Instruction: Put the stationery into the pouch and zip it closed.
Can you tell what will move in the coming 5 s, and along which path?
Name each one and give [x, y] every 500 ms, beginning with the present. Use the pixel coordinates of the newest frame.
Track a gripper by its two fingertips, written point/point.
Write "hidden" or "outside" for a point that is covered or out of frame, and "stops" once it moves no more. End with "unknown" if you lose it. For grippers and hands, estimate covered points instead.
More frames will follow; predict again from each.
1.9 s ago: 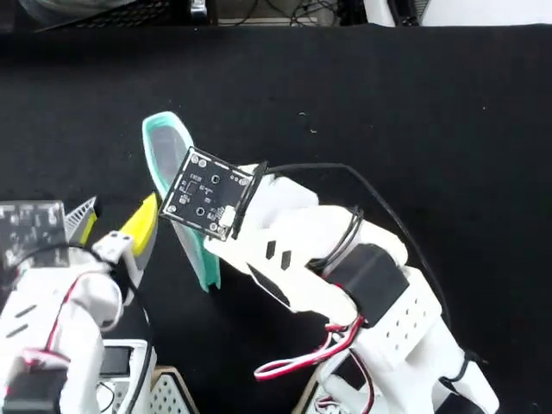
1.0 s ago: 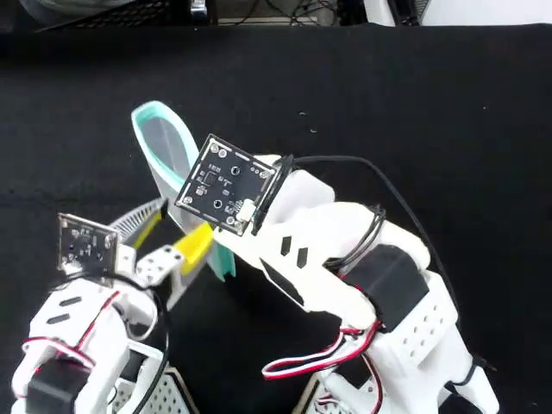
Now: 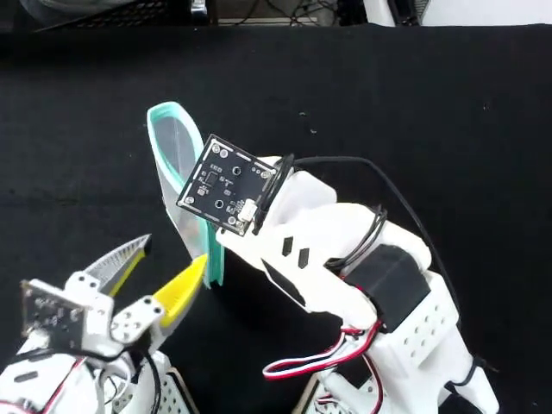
clear pouch with mint trim: [186, 193] [188, 188] [191, 182] [182, 188] [175, 210] [174, 218] [175, 217] [174, 217] [172, 218] stops
left gripper: [151, 235]/[207, 254] [148, 215]/[199, 229] [138, 203]/[190, 213] [158, 193]/[198, 215] [156, 218]/[179, 231] [156, 228]/[174, 237] [160, 229]/[175, 240] [159, 230]/[174, 241] [156, 232]/[170, 241] stops
right gripper: [195, 191]/[198, 184] [194, 190]/[197, 183] [194, 190]/[198, 183] [181, 205]/[185, 198] [174, 216]/[177, 209] [186, 210]/[191, 203] [205, 182]/[210, 176] [206, 181]/[214, 164] [195, 206]/[208, 170] [184, 210]/[204, 174] [197, 189]/[213, 165]

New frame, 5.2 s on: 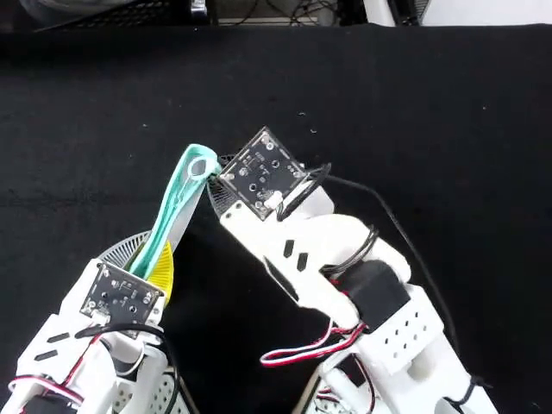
clear pouch with mint trim: [172, 217] [174, 217] [147, 205] [101, 185] [68, 167] [104, 168] [196, 194] [228, 230] stops
left gripper: [154, 231]/[168, 240] [156, 231]/[170, 239] [132, 215]/[147, 222] [91, 191]/[108, 195] [65, 163]/[82, 166] [114, 136]/[130, 141] [210, 147]/[227, 153] [200, 150]/[231, 145] [120, 188]/[150, 184] [96, 243]/[115, 242] [104, 272]/[117, 270]
right gripper: [209, 177]/[220, 159] [222, 152]/[230, 140] [257, 148]/[264, 143] [300, 169]/[308, 165] [335, 191]/[343, 189] [335, 215]/[344, 215] [334, 226]/[343, 225] [333, 228]/[342, 227] [330, 228]/[339, 227] [325, 240]/[334, 238] [322, 269]/[331, 266]

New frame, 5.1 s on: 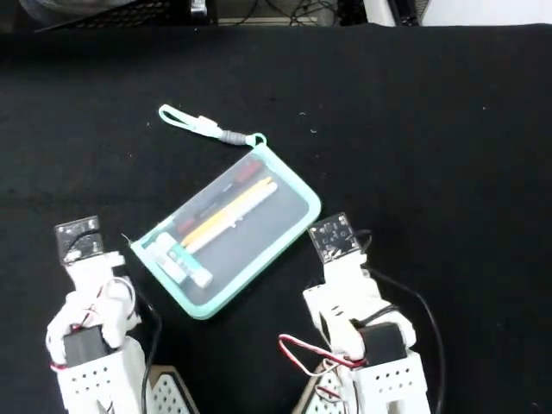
left gripper: [105, 278]/[117, 276] [110, 278]/[121, 277] [119, 278]/[129, 279] [128, 279]/[138, 280] stops
right gripper: [321, 274]/[330, 272] [334, 271]/[344, 269] [346, 268]/[355, 267] [350, 267]/[360, 267] stops

